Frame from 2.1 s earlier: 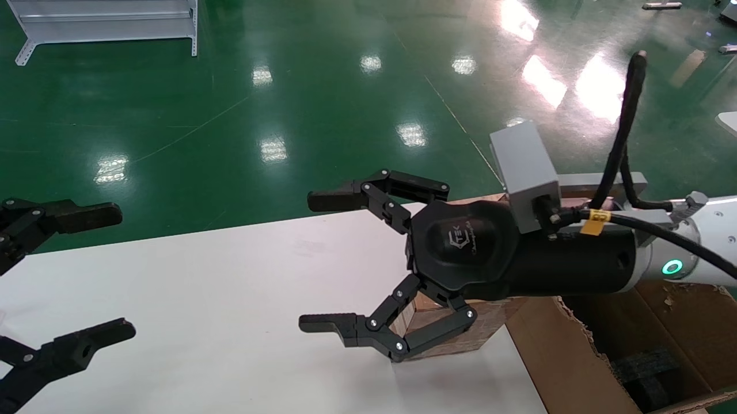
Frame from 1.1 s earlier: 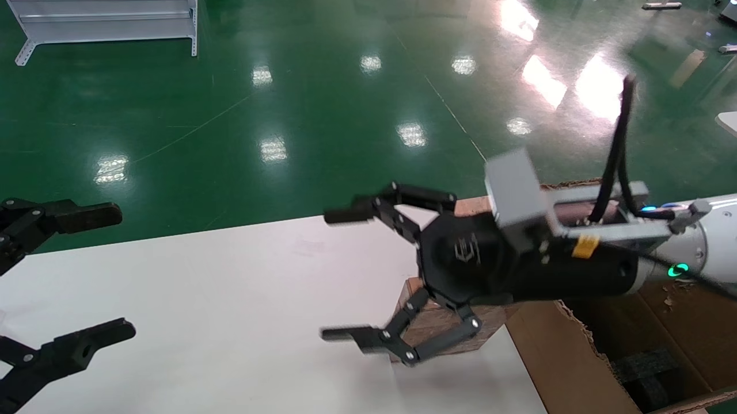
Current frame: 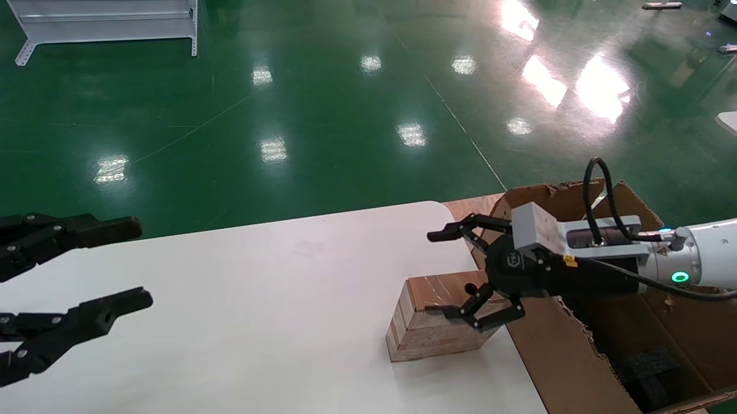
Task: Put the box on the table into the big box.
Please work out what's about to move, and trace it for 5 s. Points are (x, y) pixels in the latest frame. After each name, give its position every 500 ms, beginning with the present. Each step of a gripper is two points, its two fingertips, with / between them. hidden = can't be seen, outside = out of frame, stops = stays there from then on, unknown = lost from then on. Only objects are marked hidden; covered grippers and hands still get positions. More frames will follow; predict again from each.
robot's left gripper: (66, 302)/(59, 231) (75, 276)/(72, 249) (76, 265)/(75, 258) (76, 264)/(75, 259) (76, 264)/(75, 259) (76, 264)/(75, 259) (76, 264)/(75, 259) (76, 264)/(75, 259) (76, 267)/(75, 257) (74, 282)/(69, 244) (61, 309)/(54, 227)
robot's right gripper: (422, 306)/(423, 248) (432, 297)/(435, 245) (432, 308)/(434, 255) (421, 312)/(422, 256) (443, 318)/(443, 263) (454, 323)/(454, 270) (462, 330)/(462, 277) (462, 335)/(460, 281) (462, 334)/(460, 280) (459, 331)/(458, 284) (450, 318)/(450, 289)

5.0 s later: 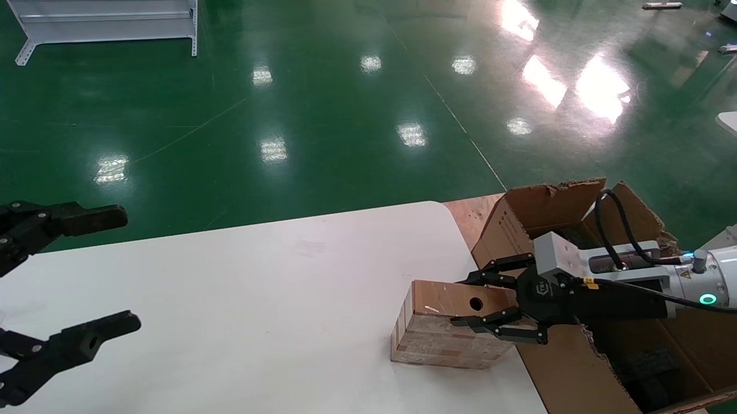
small brown cardboard box: (455, 324) (476, 234) (618, 129) (643, 243) (638, 262) (649, 275) (663, 284) (665, 288) (665, 290) (659, 287) (653, 287)
robot's left gripper: (61, 309)/(54, 227) (51, 322)/(43, 220) stops
robot's right gripper: (450, 318)/(450, 289) (464, 212)/(467, 188) (618, 139)/(630, 118) (639, 209)/(651, 195) (635, 229)/(648, 219) (673, 239)/(689, 232) (697, 245)/(715, 239) (698, 250)/(716, 246) (694, 255)/(712, 251) (671, 247)/(688, 243) (657, 243)/(674, 240)

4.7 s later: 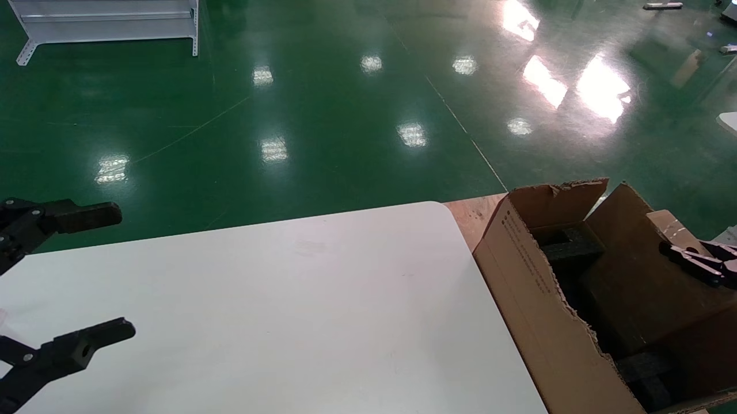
small brown cardboard box: (654, 285) (653, 288) (652, 292) (651, 296) (650, 298) (629, 295) (612, 316) (609, 322) stops
robot's right gripper: (663, 245)/(680, 241) (657, 244)/(673, 241) (657, 255)/(673, 252) (655, 267)/(672, 264) (653, 275)/(669, 272) (652, 279)/(671, 275) (646, 277)/(675, 271) (597, 226)/(630, 212) (530, 160)/(560, 132) (511, 155)/(540, 125) (452, 170)/(473, 138)

